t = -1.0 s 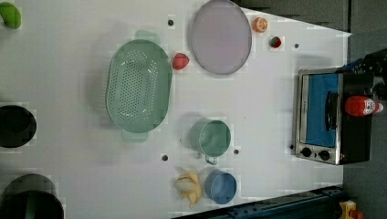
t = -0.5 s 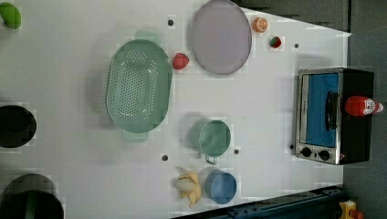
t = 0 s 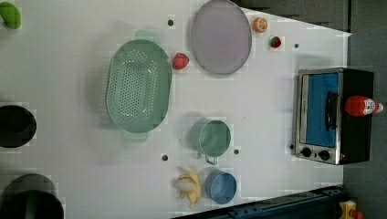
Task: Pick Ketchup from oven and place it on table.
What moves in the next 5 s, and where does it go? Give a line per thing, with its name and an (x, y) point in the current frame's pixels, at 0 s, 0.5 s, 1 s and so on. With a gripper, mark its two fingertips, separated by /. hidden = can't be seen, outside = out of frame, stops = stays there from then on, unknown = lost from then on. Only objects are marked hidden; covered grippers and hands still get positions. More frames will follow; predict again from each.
red ketchup bottle: (362, 106) (362, 106) (362, 106) (364, 106) (365, 106) (370, 105) (377, 101) (345, 96) (314, 90) (289, 90) (272, 98)
black robot gripper: outside outside outside outside (351, 96)/(352, 119) (356, 96)/(357, 116) (365, 93)/(368, 113) (331, 95)/(341, 114) (297, 98)/(315, 115) (271, 100)/(291, 116) (257, 104)/(275, 120)

